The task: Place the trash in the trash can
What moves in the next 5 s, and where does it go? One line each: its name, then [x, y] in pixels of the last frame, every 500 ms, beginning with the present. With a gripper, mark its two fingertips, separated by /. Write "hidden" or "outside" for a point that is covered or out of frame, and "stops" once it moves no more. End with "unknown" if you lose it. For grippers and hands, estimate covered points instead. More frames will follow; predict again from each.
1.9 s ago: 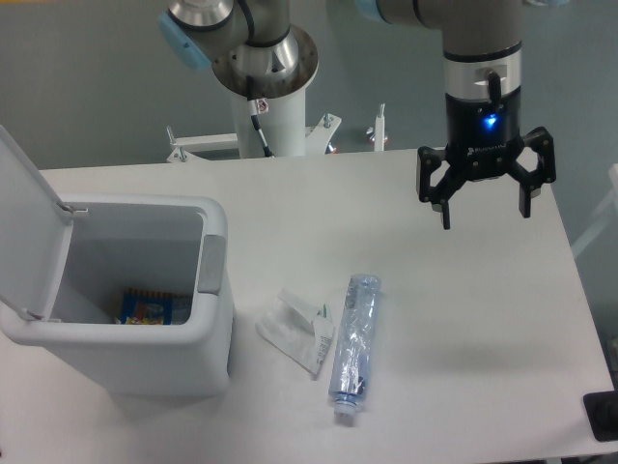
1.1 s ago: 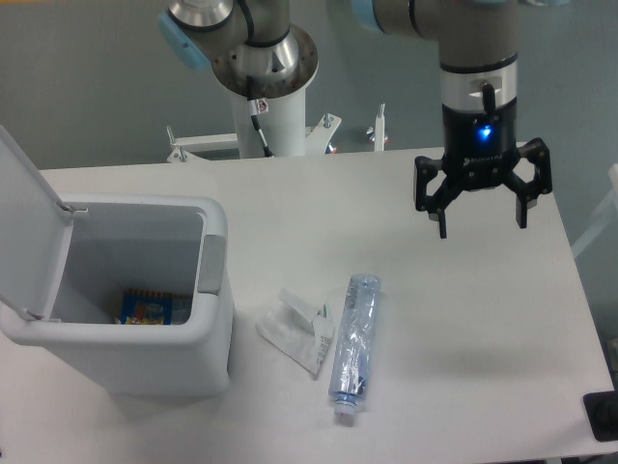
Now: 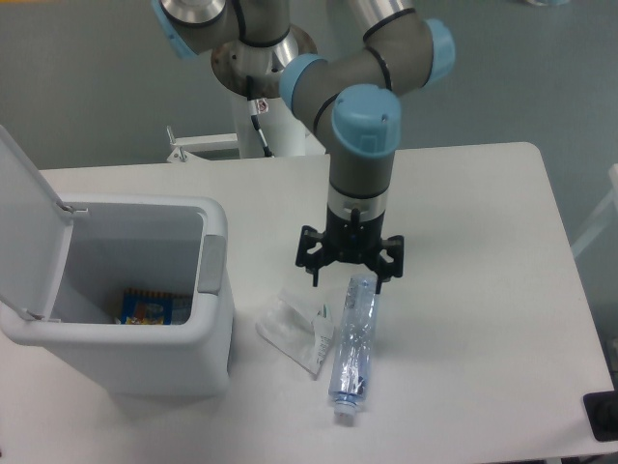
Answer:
white plastic wrapper: [297, 331] [297, 331] [297, 331] [297, 331] [297, 331] [305, 323] [307, 317] [306, 313] [293, 300] [258, 267] [223, 235]
gripper: [378, 290]/[321, 283] [342, 291]/[289, 284] [332, 299]/[280, 300] [329, 304]/[277, 306] [326, 306]/[281, 309] [321, 303]/[304, 305] [316, 299]/[314, 299] [321, 296]/[320, 296] [335, 297]/[333, 297] [368, 267]/[366, 267] [272, 213]/[270, 212]

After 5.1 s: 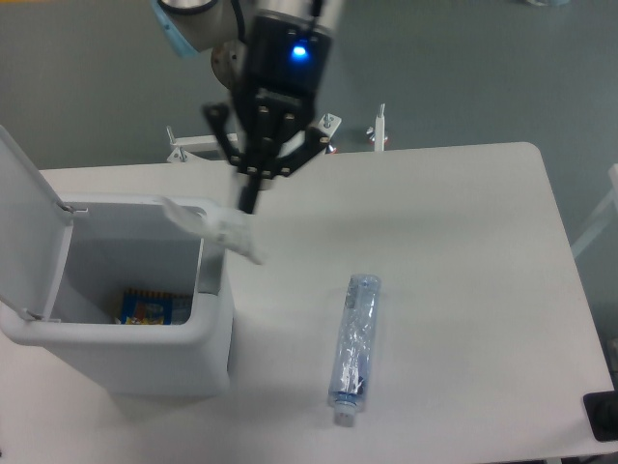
white plastic wrapper: [215, 228] [138, 239] [121, 261] [148, 291] [174, 303] stops
gripper: [244, 207]/[242, 206] [165, 226]/[163, 225] [149, 254]/[148, 253] [148, 268]/[133, 259] [189, 263]/[121, 228] [344, 300]/[265, 283] [408, 350]/[336, 345] [427, 370]/[363, 367] [398, 355]/[342, 349] [389, 356]/[336, 348] [382, 356]/[330, 344]

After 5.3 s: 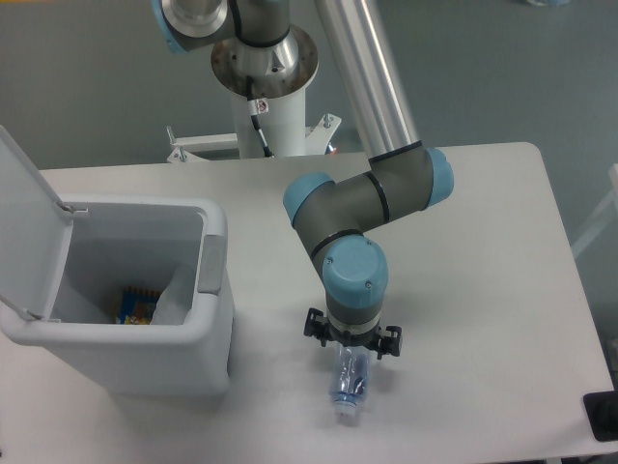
clear plastic bottle: [354, 343] [354, 343] [356, 344] [358, 344] [358, 345] [366, 355] [385, 376] [367, 379] [309, 361] [201, 307] [127, 271]
gripper: [379, 353]/[328, 342] [381, 349]/[332, 337] [384, 349]/[338, 338] [380, 349]/[340, 339] [378, 348]/[343, 340] [380, 349]/[345, 341] [409, 386]/[368, 378] [417, 418]/[367, 409] [324, 372]/[264, 360] [218, 283]/[156, 266] [139, 290]/[83, 270]

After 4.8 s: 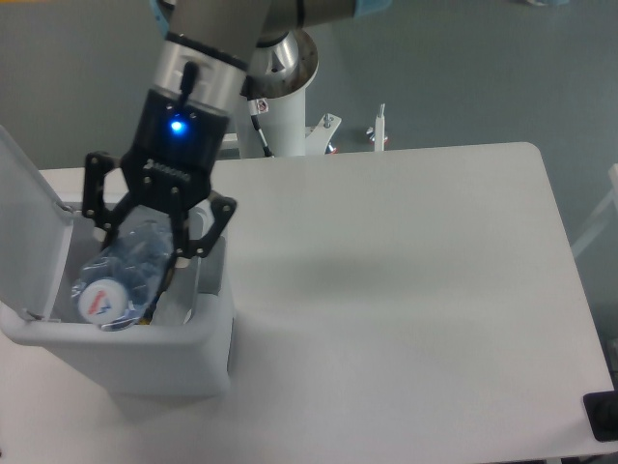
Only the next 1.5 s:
gripper: [161, 288]/[104, 268] [138, 297]/[80, 275] [159, 290]/[80, 260] [295, 288]/[208, 269]

